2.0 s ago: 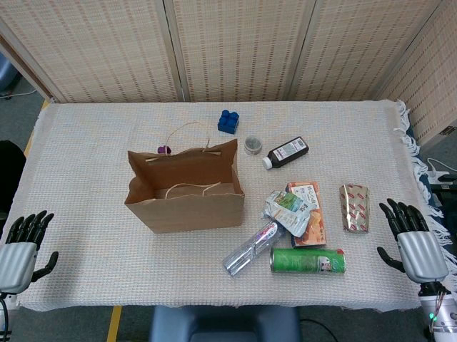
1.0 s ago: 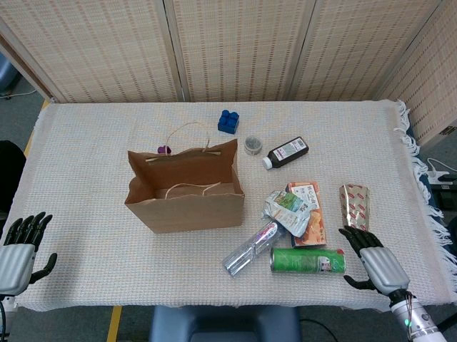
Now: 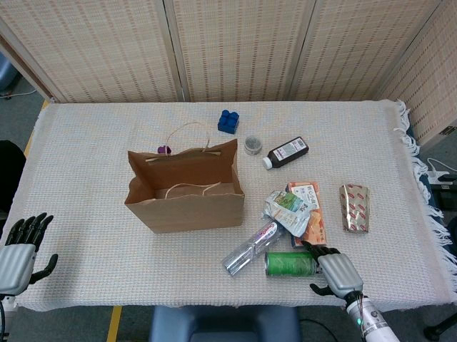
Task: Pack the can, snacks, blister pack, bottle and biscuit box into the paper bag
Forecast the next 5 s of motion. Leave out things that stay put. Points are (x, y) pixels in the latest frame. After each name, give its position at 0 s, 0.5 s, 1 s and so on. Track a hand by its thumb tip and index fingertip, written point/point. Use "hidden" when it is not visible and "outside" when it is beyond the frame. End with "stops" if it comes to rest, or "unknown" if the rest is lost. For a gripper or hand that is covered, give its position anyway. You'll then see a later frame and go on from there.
green chip can: (303, 264) (303, 263) (302, 265) (302, 266) (303, 264) (323, 202) (276, 145) (202, 132) (175, 148) (179, 153) (198, 153)
right robot hand: (311, 285)/(302, 242) (310, 283)/(300, 240) (307, 283)/(295, 242) (300, 284)/(289, 249) (297, 273)/(293, 243) (316, 212)/(323, 184) (270, 157)/(281, 125) (200, 148)/(208, 114) (174, 165)/(178, 126) (177, 170)/(180, 121) (189, 164)/(197, 110)

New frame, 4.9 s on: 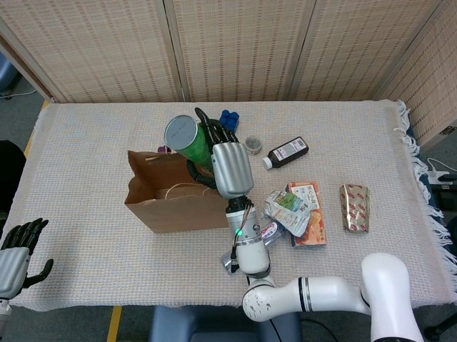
green chip can: (193, 145) (213, 179) (222, 183) (228, 185) stops
white and green snack pouch: (288, 212) (288, 212) (288, 212) (287, 212) (285, 213) (283, 213) (281, 212) (282, 213) (286, 208) (301, 171) (265, 143)
clear plastic water bottle: (253, 245) (253, 245) (253, 245) (254, 245) (255, 247) (256, 249) (258, 252) (260, 255) stops
right robot hand: (189, 161)/(196, 108) (202, 177)/(208, 118) (254, 194)/(258, 139) (291, 221)/(289, 173) (290, 220)/(290, 184) (281, 219)/(282, 185) (269, 222)/(272, 181) (275, 223)/(276, 191) (282, 210)/(283, 190) (297, 171)/(301, 154) (259, 142)/(263, 120)

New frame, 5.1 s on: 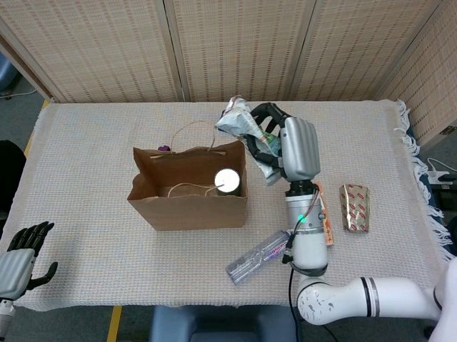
white and green snack pouch: (255, 139) (189, 165) (202, 170) (210, 172) (216, 175) (179, 197) stops
right robot hand: (248, 137)/(252, 114) (186, 167)/(186, 144) (201, 171)/(201, 149) (211, 172)/(211, 131) (218, 162)/(226, 111) (264, 166)/(274, 116) (315, 204)/(318, 159) (348, 227)/(352, 185) (348, 229)/(354, 190) (353, 232)/(362, 193) (347, 225)/(355, 190)

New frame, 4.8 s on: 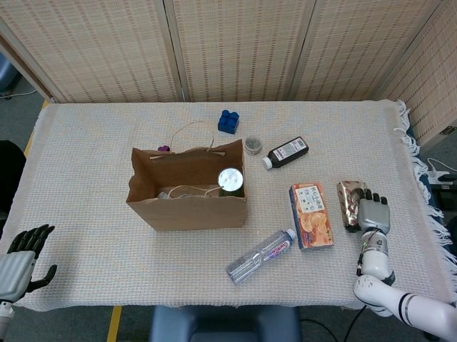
gold and red foil pack: (353, 204) (349, 202) (347, 196) (338, 160) (313, 133) (230, 141) (212, 157) (207, 171) (191, 183) (179, 189) (178, 190)
right robot hand: (348, 228)/(356, 190) (346, 221)/(352, 189) (348, 213)/(351, 185) (340, 173)/(342, 149) (318, 144)/(317, 121) (240, 157)/(235, 127) (222, 172)/(219, 142) (217, 185)/(215, 157) (218, 185)/(222, 141) (253, 174)/(263, 125) (287, 217)/(284, 168)

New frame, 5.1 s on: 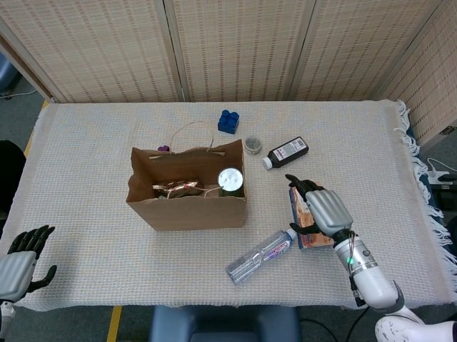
clear plastic water bottle: (261, 256) (261, 256) (261, 256) (261, 256) (263, 259) (273, 237) (281, 188) (236, 151) (198, 154) (194, 163) (195, 165)
right robot hand: (291, 224)/(286, 175) (283, 253)/(262, 209) (271, 272)/(244, 232) (261, 278)/(234, 241) (255, 274)/(237, 243) (262, 248)/(254, 221) (271, 200)/(273, 168) (226, 168)/(234, 130) (192, 171)/(197, 135) (191, 179)/(194, 142) (205, 178)/(209, 124)

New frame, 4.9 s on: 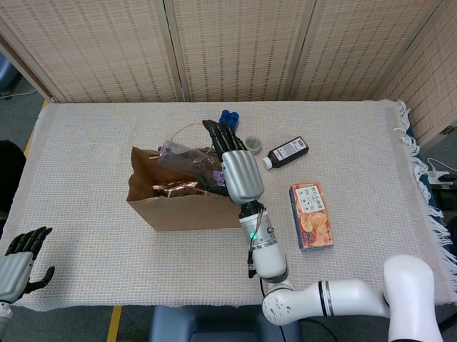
clear plastic water bottle: (194, 163) (196, 179) (198, 189) stops
orange biscuit box: (311, 216) (311, 216) (311, 216) (311, 216) (310, 215) (300, 214) (289, 211) stops
right robot hand: (199, 176)/(204, 122) (243, 190)/(243, 141) (298, 218)/(288, 172) (350, 249)/(331, 208) (350, 258)/(333, 220) (333, 263)/(317, 228) (315, 265)/(298, 233) (310, 244)/(295, 212) (301, 233)/(276, 195) (290, 240)/(259, 205) (292, 238)/(262, 204)

